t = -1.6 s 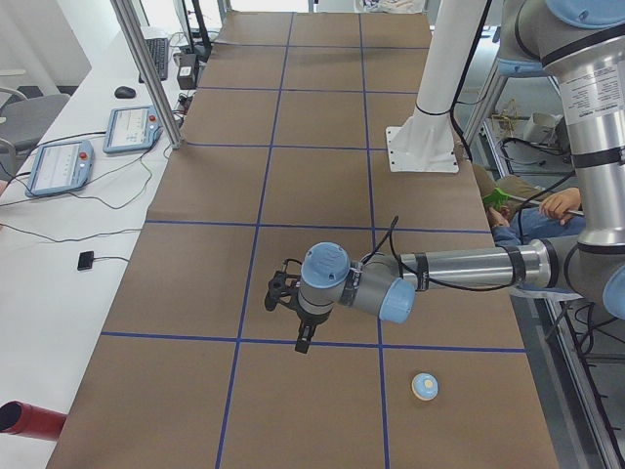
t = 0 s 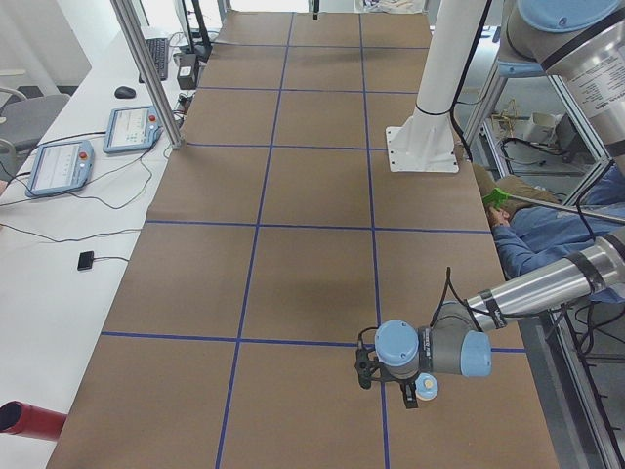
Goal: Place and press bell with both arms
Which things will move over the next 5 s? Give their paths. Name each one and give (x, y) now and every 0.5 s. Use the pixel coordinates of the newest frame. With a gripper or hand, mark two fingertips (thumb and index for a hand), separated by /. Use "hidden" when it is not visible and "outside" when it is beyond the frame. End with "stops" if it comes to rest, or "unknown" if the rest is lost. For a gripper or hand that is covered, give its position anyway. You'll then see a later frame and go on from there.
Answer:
reacher stick with green handle: (557, 206) (556, 206) (555, 205) (554, 202) (552, 197) (551, 197) (550, 196) (549, 196) (552, 196) stops
robot's left gripper: (410, 396)/(404, 360) (422, 401)/(414, 365) (422, 399)/(416, 364) (426, 397)/(421, 363) (429, 402)/(424, 367) (428, 401)/(424, 368) (429, 398)/(426, 373) (420, 387)/(418, 363) (401, 337)/(400, 314) (345, 267)/(342, 248) (307, 181)/(304, 166)

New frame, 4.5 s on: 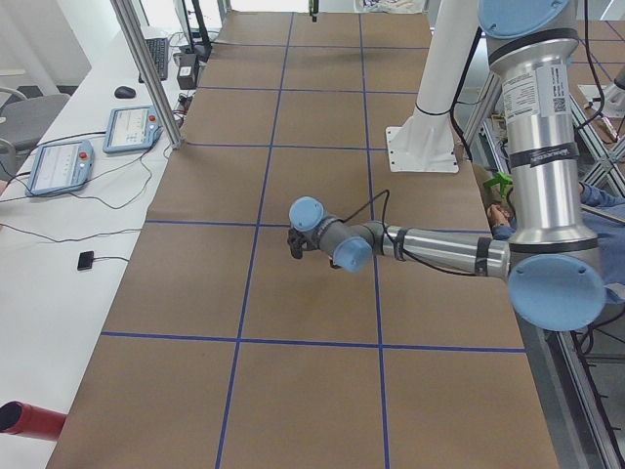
hand on the left: (503, 207)/(492, 204) (503, 207)/(492, 204) (503, 207)/(492, 204) (505, 206)/(495, 203) (507, 205)/(498, 201) stops
hand on the right: outside outside (538, 189)/(533, 194) (540, 190)/(535, 196) (541, 192)/(536, 198) (546, 194)/(541, 200) (567, 179)/(562, 185) (607, 135)/(600, 140) outside outside outside
robot's left gripper: (342, 262)/(339, 243) (306, 176)/(303, 161) (298, 145)/(297, 133) (299, 144)/(299, 133) (302, 148)/(302, 138) (305, 149)/(306, 139) (307, 150)/(308, 140) (306, 151)/(307, 138) (299, 141)/(300, 125) (290, 164)/(292, 145) (289, 200)/(293, 179)
robot's right gripper: (315, 23)/(312, 18) (313, 25)/(311, 20) (311, 25)/(309, 20) (311, 26)/(309, 20) (312, 27)/(309, 21) (312, 27)/(310, 21) (312, 27)/(310, 21) (312, 28)/(310, 22) (301, 38)/(300, 32) (291, 68)/(294, 60) (298, 113)/(302, 106)

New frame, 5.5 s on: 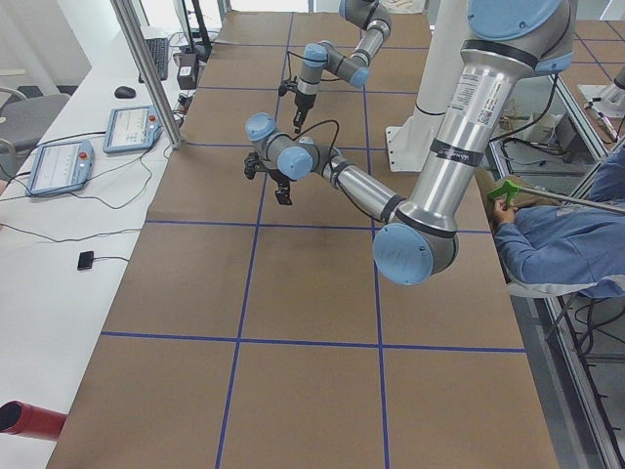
robot's left gripper: (290, 204)/(294, 183) (290, 205)/(294, 183) (290, 205)/(294, 184) (290, 206)/(294, 184) (290, 205)/(294, 183) (288, 204)/(293, 182) (280, 236)/(289, 210) (277, 289)/(289, 259) (268, 326)/(282, 293) (271, 326)/(283, 293) (275, 324)/(287, 291)
robot's right gripper: (297, 134)/(297, 134) (303, 136)/(303, 136) (306, 138)/(306, 138) (308, 139)/(308, 139) (306, 114)/(306, 114) (302, 78)/(302, 78) (300, 34)/(300, 34) (306, 14)/(306, 14) (308, 12)/(306, 6) stops

